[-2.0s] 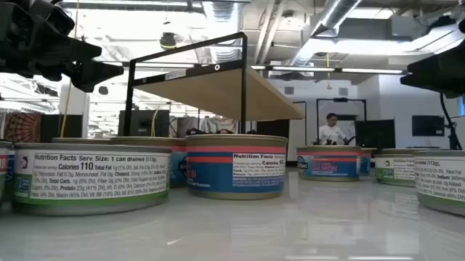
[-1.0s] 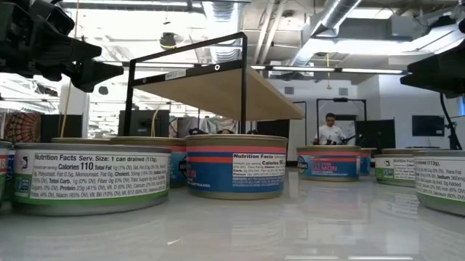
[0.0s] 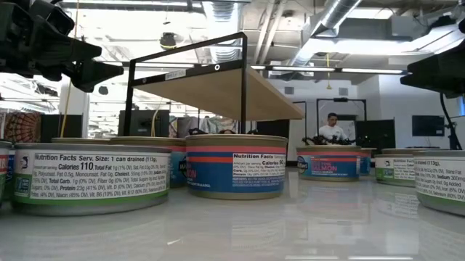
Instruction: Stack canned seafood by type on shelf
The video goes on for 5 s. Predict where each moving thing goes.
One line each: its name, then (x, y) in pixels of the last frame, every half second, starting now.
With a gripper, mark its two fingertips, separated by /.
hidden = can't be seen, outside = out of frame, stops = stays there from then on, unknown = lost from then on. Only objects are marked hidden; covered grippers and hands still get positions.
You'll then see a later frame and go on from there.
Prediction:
robot's left gripper: (116, 77)/(96, 64) (116, 76)/(96, 62) (116, 69)/(99, 43) (121, 78)/(118, 57) (118, 66)/(105, 41) (112, 68)/(99, 49) (106, 73)/(98, 57) (83, 100)/(67, 79) (76, 129)/(78, 117) (77, 139)/(82, 131) (85, 149)/(89, 144)
robot's right gripper: (409, 65)/(401, 75) (409, 65)/(401, 75) (409, 64)/(401, 75) (408, 59)/(401, 76) (402, 56)/(396, 75) (373, 17)/(369, 37) (347, 36)/(346, 52) (331, 38)/(332, 51) (326, 26)/(326, 40) (310, 32)/(310, 45) (311, 32)/(310, 45)

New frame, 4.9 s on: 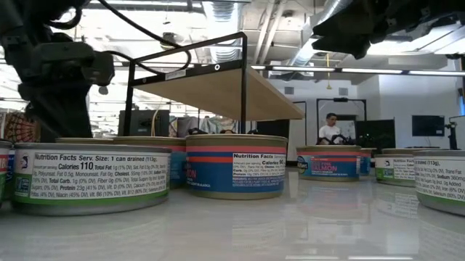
blue and pink salmon can: (94, 161) (98, 157) (86, 139) (92, 147) stops
blue and pink salmon can: (155, 162) (165, 163) stops
blue and pink salmon can: (236, 167) (250, 167) stops
robot's left gripper: (84, 146)/(88, 141) (84, 151)/(86, 149) (62, 165)/(62, 165) (58, 137)/(58, 137) (85, 89)/(85, 89) (85, 104)/(85, 104) (82, 104)/(100, 93) (82, 98)/(104, 102) (87, 90)/(111, 95) (85, 85)/(107, 87) (80, 87)/(106, 84)
robot's right gripper: (312, 31)/(310, 45) (311, 32)/(310, 45) (312, 31)/(310, 45) (312, 31)/(311, 46) (312, 34)/(311, 48) (315, 45)/(313, 55) (317, 51)/(314, 56) (319, 49)/(313, 54) (323, 46)/(314, 53) (327, 46)/(316, 54) (329, 49)/(318, 57)

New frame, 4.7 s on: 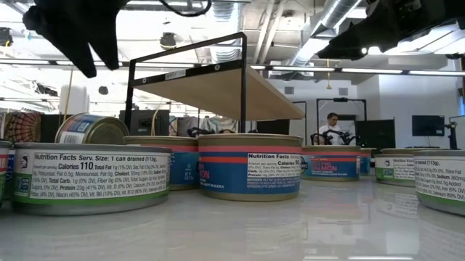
blue and pink salmon can: (92, 147) (92, 147) (92, 147) (92, 147) (86, 77) hidden (234, 31) (248, 57) (258, 75) (255, 82) hidden
robot's left gripper: (94, 75)/(112, 70) (76, 98)/(110, 97) (75, 129)/(108, 128) (82, 129)/(97, 129) (87, 64)/(82, 63) outside (216, 13)/(210, 23) (239, 52)/(234, 63) (248, 74)/(243, 85) (247, 78)/(239, 90) (241, 78)/(231, 91)
robot's right gripper: (327, 46)/(316, 54) (331, 48)/(319, 56) (330, 47)/(319, 56) (330, 48)/(318, 57) (325, 56)/(316, 64) (322, 53)/(318, 62) (321, 29)/(322, 41) (331, 18)/(334, 29) (331, 17)/(334, 28) (332, 14)/(334, 25) (331, 9)/(334, 22)

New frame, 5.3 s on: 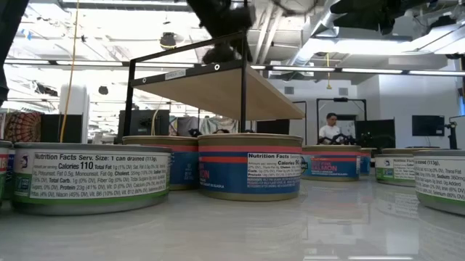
blue and pink salmon can: (409, 164) (409, 164) (409, 164) (409, 164) (409, 164) (400, 155) (399, 153) (400, 153) (400, 153) (400, 153) (365, 104)
robot's left gripper: (245, 60)/(237, 73) (241, 12)/(233, 5) outside (193, 9)/outside (171, 4)/outside (157, 1)/outside (158, 13)/(147, 5) (158, 13)/(148, 5) (156, 13)/(144, 1) (163, 8)/outside (172, 24)/(174, 9)
robot's right gripper: (331, 9)/(334, 22) (341, 55)/(340, 68) (386, 109)/(383, 117) (393, 140)/(391, 143) (399, 157)/(395, 159) (387, 163)/(387, 163) (374, 124)/(374, 124) (379, 103)/(374, 108) (396, 131)/(392, 129) (408, 142)/(404, 139) (396, 110)/(391, 104)

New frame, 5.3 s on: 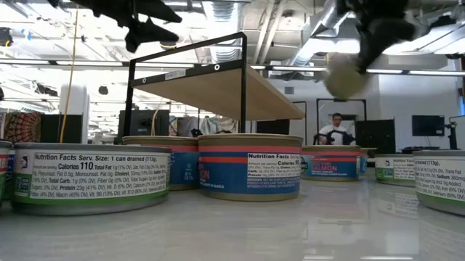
blue and pink salmon can: (346, 78) (273, 28) (253, 54) (249, 69) (249, 71) (253, 67) (256, 64) (260, 66) (262, 70) (260, 75) (252, 76)
robot's left gripper: (176, 36)/(178, 22) (181, 47)/(182, 34) (199, 55)/(199, 43) (210, 65)/(212, 55) (212, 62)/(215, 54) (207, 57)/(209, 49) (211, 54)/(213, 45) (212, 52)/(213, 43) (212, 52)/(213, 41) (212, 52)/(213, 41) (206, 41)/(207, 32)
robot's right gripper: (355, 70)/(352, 62) (281, 29)/(281, 15) (264, 64)/(262, 50) (261, 79)/(260, 66) (259, 76)/(257, 62) (268, 59)/(265, 44) (270, 71)/(267, 57) (272, 78)/(269, 60) (271, 80)/(267, 60) (272, 80)/(268, 63) (256, 80)/(253, 61)

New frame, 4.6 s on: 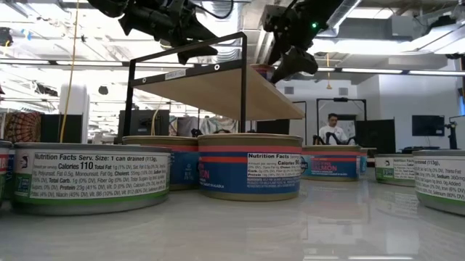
blue and pink salmon can: (259, 76) (250, 76) (251, 78) (255, 78) (258, 79) stops
blue and pink salmon can: (344, 162) (344, 162) (344, 162) (344, 162) (344, 162) (344, 162) (344, 162) (344, 162) (344, 157) (343, 149) (344, 152)
robot's left gripper: (212, 51)/(212, 41) (200, 38)/(201, 29) (191, 40)/(191, 32) (192, 35)/(192, 28) (183, 2)/outside (158, 20)/(141, 7) outside outside outside outside outside
robot's right gripper: (271, 79)/(268, 63) (250, 83)/(247, 63) (249, 85)/(247, 64) (246, 42)/(250, 23) (313, 31)/(314, 32) (332, 82)/(329, 85) (333, 125)/(333, 130) (335, 147)/(334, 151) (336, 157)/(336, 159) (353, 166)/(353, 166) (358, 130)/(358, 130)

